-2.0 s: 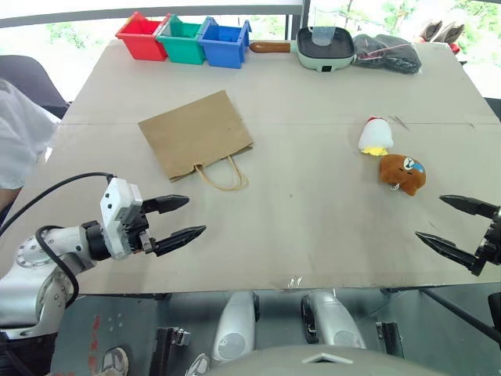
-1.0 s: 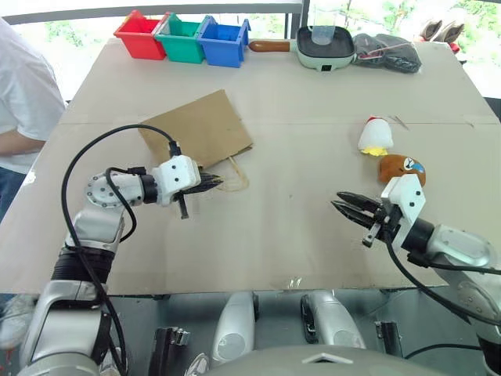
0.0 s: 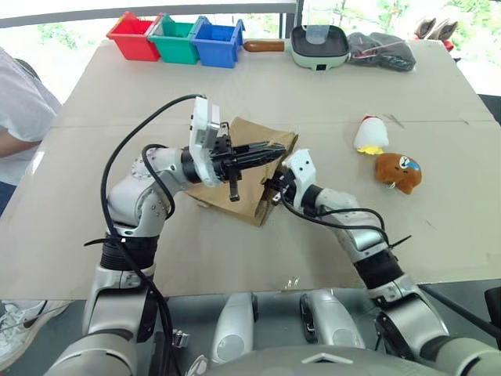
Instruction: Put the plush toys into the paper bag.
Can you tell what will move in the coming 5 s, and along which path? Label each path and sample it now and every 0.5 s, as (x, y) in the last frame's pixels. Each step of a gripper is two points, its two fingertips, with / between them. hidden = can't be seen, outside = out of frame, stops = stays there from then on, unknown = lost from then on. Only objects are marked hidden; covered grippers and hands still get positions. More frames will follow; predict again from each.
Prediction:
brown paper bag: (237, 170) (236, 167) (233, 162) (238, 158) (262, 152) (280, 155) (282, 154) (276, 161) (265, 162) (254, 171) (237, 182)
brown bear plush toy: (402, 173) (402, 173) (402, 173) (402, 173) (402, 173) (393, 151) (371, 95) (290, 118) (291, 148) (286, 157) (266, 181)
left gripper: (283, 146)/(286, 150) (276, 129)/(278, 132) (276, 106)/(279, 109) (267, 69)/(269, 72) (274, 60)/(277, 62) (243, 78)/(246, 81) (259, 76)/(262, 78) (268, 67)/(272, 70) (253, 73)/(256, 75) (241, 83)/(244, 86) (246, 88)/(249, 90)
right gripper: (254, 177)/(252, 181) (238, 177)/(236, 188) (235, 165)/(231, 187) (255, 153)/(244, 180) (316, 123)/(290, 157) (395, 114)/(366, 135) (381, 81)/(365, 92) (301, 113)/(293, 121) (293, 136)/(291, 155) (272, 144)/(277, 172) (258, 149)/(263, 202)

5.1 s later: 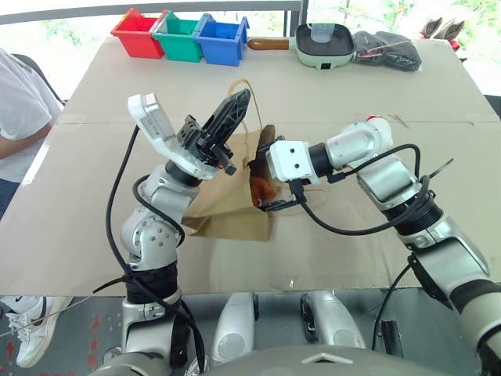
brown paper bag: (233, 185) (247, 164) (240, 165) (238, 166) (239, 166) (236, 170) (237, 176) (236, 177) (240, 168) (264, 134) (276, 142)
brown bear plush toy: (261, 186) (257, 157) (251, 154) (245, 156) (245, 157) hidden (244, 169) (245, 169) (249, 162) (269, 133) (280, 139)
white chicken plush toy: (376, 136) (376, 136) (369, 133) (335, 138) (292, 145) (265, 158) (271, 170) (271, 171) (271, 162) (277, 132) (290, 141)
left gripper: (247, 89)/(250, 91) (218, 72)/(222, 74) (199, 109)/(203, 112) (199, 113)/(203, 116) (200, 117)/(204, 120) (198, 124)/(201, 127) (191, 127)/(195, 130) (185, 123)/(189, 126) (181, 111)/(185, 114) (186, 80)/(190, 84) (224, 123)/(230, 130)
right gripper: (255, 150)/(260, 208) (338, 67)/(316, 110) (368, 119)/(355, 139) (332, 125)/(324, 142) (290, 134)/(283, 150) (264, 141)/(256, 164) (302, 144)/(297, 159) (308, 143)/(304, 146) (287, 118)/(283, 121) (297, 52)/(291, 60) (316, 113)/(300, 138)

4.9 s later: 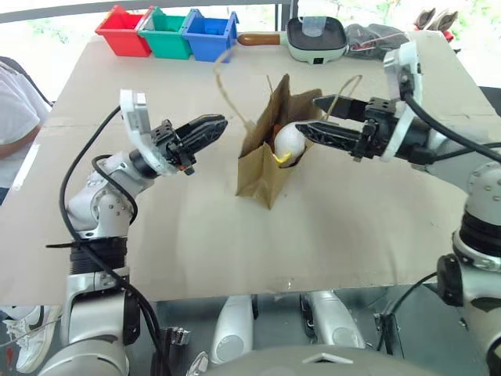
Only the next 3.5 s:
brown paper bag: (276, 143) (278, 141) (271, 136) (274, 136) (282, 144) (282, 154) stops
white chicken plush toy: (290, 141) (290, 139) (268, 125) (268, 123) (273, 125) (277, 135) (276, 139) (276, 140)
left gripper: (224, 117)/(228, 121) (223, 146)/(240, 165) (238, 143)/(263, 167) (238, 137)/(257, 149) (246, 140)/(249, 142) (236, 142)/(241, 148) (209, 145)/(216, 163) (191, 163)/(201, 186)
right gripper: (312, 101)/(295, 126) (329, 163)/(319, 185) (262, 164)/(260, 169) (272, 158)/(268, 169) (315, 158)/(302, 185) (359, 168)/(339, 207) (396, 166)/(376, 207) (420, 166)/(400, 208)

